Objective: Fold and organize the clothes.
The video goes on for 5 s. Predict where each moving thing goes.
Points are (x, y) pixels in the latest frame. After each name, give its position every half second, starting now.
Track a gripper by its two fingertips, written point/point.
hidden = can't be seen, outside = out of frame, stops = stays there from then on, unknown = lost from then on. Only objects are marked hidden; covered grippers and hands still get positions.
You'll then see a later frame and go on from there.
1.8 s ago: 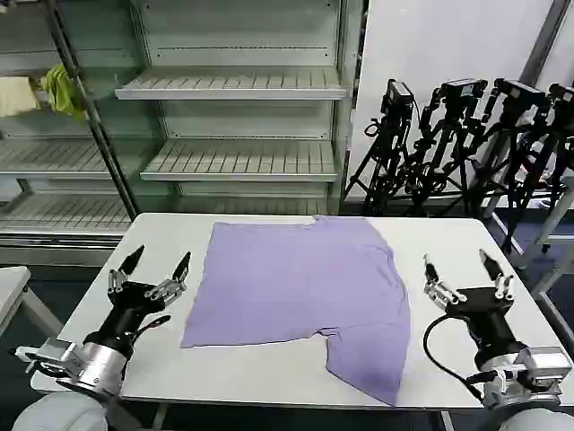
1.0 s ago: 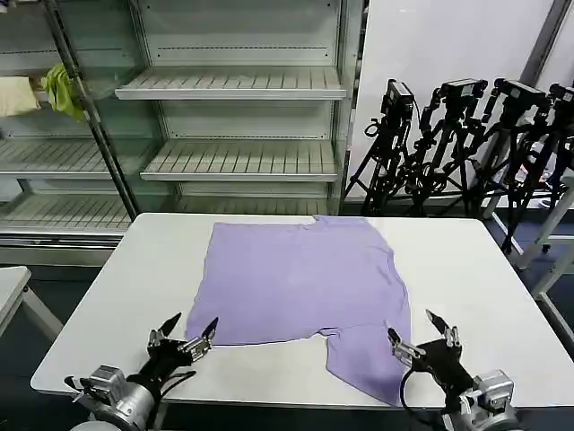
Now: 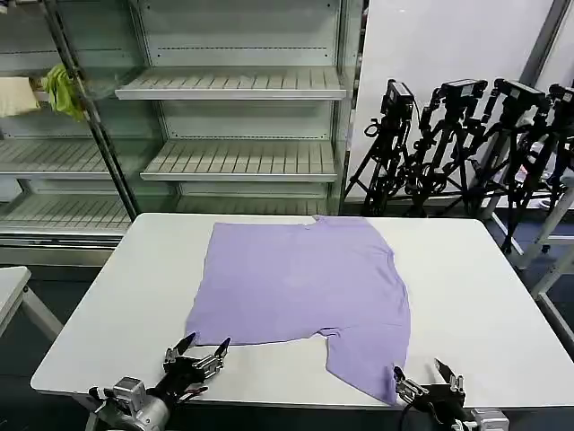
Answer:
lavender T-shirt: (307, 293) (307, 293) (307, 293) (307, 293) (307, 293) (307, 293) (307, 295) (307, 300) (308, 305) (307, 299) (305, 287)
robot's left gripper: (196, 331)/(226, 335) (190, 327)/(220, 330) (186, 326)/(216, 329) (181, 331)/(211, 334) (191, 334)/(207, 336) (197, 337)/(202, 338) (198, 339)/(198, 339) (192, 341)/(193, 342) (192, 338)/(193, 338) (194, 319)/(195, 319) (193, 300)/(193, 300)
robot's right gripper: (393, 359)/(428, 358) (386, 361)/(420, 359) (377, 360)/(411, 358) (373, 365)/(406, 363) (381, 367)/(397, 366) (390, 373)/(390, 373) (392, 376)/(392, 376) (396, 387)/(396, 387) (395, 377)/(395, 377) (400, 336)/(400, 336) (400, 300)/(400, 300)

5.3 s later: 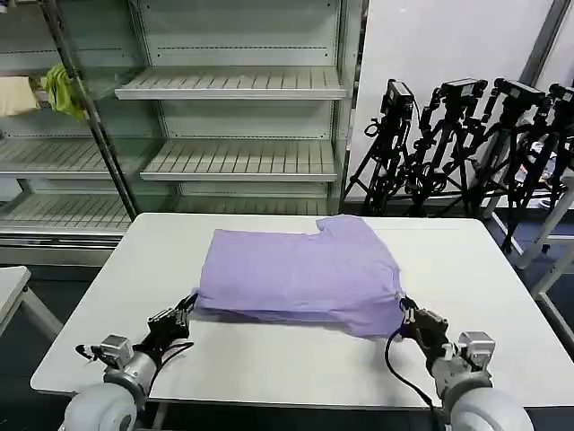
robot's left gripper: (194, 290)/(194, 290) (199, 278)/(200, 278) (206, 275)/(207, 275) (196, 274)/(223, 277) (188, 272)/(216, 276) (175, 274)/(204, 277) (185, 289)/(214, 291) (191, 291)/(219, 293) (192, 290)/(220, 292) (199, 291)/(215, 292) (199, 297)/(217, 299)
robot's right gripper: (401, 285)/(401, 285) (401, 271)/(401, 271) (393, 270)/(393, 270) (374, 275)/(404, 271) (386, 272)/(417, 269) (388, 269)/(420, 266) (386, 287)/(419, 284) (387, 312)/(420, 309) (385, 315)/(417, 313) (397, 308)/(400, 308) (398, 308)/(399, 308)

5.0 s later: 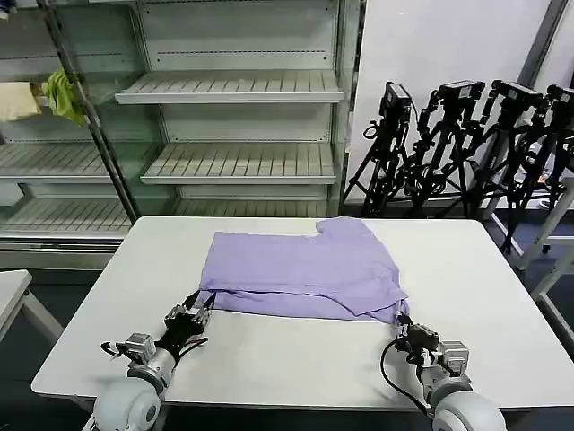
lavender T-shirt: (304, 273) (302, 273) (299, 274) (297, 274) (297, 274) (297, 274) (297, 275) (298, 290) (300, 305) (301, 319) (301, 327)
robot's left gripper: (199, 297)/(217, 299) (196, 297)/(220, 300) (196, 297)/(221, 300) (188, 307)/(216, 311) (182, 313)/(206, 316) (194, 313)/(194, 313) (196, 314)/(196, 314) (194, 322)/(194, 322) (192, 348)/(193, 348) (190, 384)/(190, 384) (181, 400)/(182, 400)
robot's right gripper: (398, 308)/(399, 308) (398, 308)/(398, 308) (396, 310)/(397, 310) (396, 309)/(396, 309) (391, 309)/(391, 309) (391, 311)/(391, 311) (389, 315)/(389, 315) (396, 328)/(396, 328) (404, 346)/(404, 346) (410, 367)/(410, 367) (422, 387)/(422, 387)

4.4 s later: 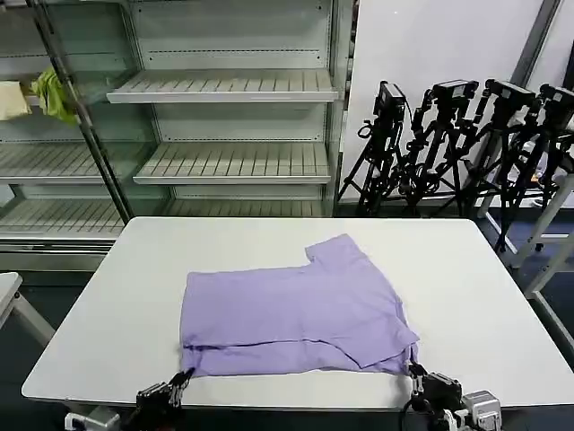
lavender T-shirt: (301, 317) (301, 325) (300, 334) (300, 339) stops
robot's left gripper: (191, 378)/(191, 378) (183, 398)/(184, 399) (177, 405)/(178, 405) (159, 403)/(193, 412) (152, 400)/(188, 408) (140, 386)/(176, 393) (137, 378)/(174, 384) (139, 365)/(176, 369) (144, 314)/(178, 316) (153, 282)/(182, 281) (162, 280)/(190, 278)
robot's right gripper: (409, 363)/(409, 363) (420, 385)/(420, 385) (429, 388)/(429, 388) (413, 393)/(450, 384) (413, 386)/(451, 376) (413, 384)/(451, 375) (413, 383)/(451, 374) (413, 372)/(450, 364) (403, 300)/(438, 294) (388, 265)/(419, 262) (367, 264)/(395, 259)

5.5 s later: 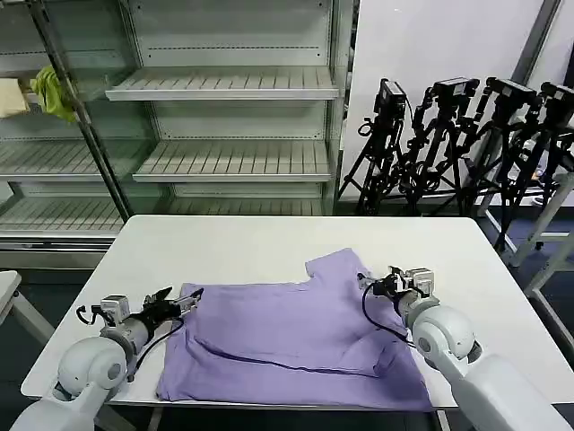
robot's left gripper: (174, 285)/(201, 286) (180, 292)/(208, 294) (187, 293)/(205, 294) (191, 293)/(200, 294) (179, 286)/(206, 288) (183, 281)/(209, 284) (191, 283)/(200, 284) (194, 285)/(195, 286) (194, 283)/(194, 283) (190, 279)/(190, 279) (186, 279)/(186, 279)
robot's right gripper: (358, 272)/(385, 266) (352, 278)/(379, 271) (361, 278)/(372, 276) (366, 280)/(367, 279) (362, 281)/(363, 281) (360, 281)/(361, 281) (359, 282)/(360, 282) (361, 282)/(361, 282) (361, 278)/(361, 278) (368, 276)/(368, 276) (377, 279)/(377, 279)

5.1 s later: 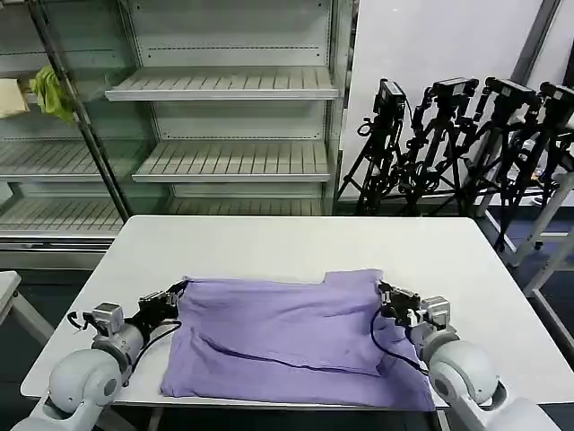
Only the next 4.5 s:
lavender T-shirt: (299, 340) (299, 345) (298, 347) (298, 349) (299, 352) (300, 356) (301, 359) stops
robot's left gripper: (185, 279)/(185, 279) (184, 284)/(184, 284) (183, 290)/(183, 290) (179, 291)/(179, 292) (176, 297)/(176, 297) (174, 313)/(174, 313) (174, 325)/(174, 325) (172, 326)/(172, 326) (171, 326)/(172, 326) (173, 331)/(174, 331)
robot's right gripper: (379, 281)/(379, 281) (384, 286)/(384, 286) (382, 290)/(382, 290) (384, 293)/(384, 293) (384, 296)/(384, 296) (387, 307)/(387, 307) (388, 324)/(388, 324) (389, 322)/(389, 322) (387, 314)/(387, 314) (388, 337)/(388, 337)

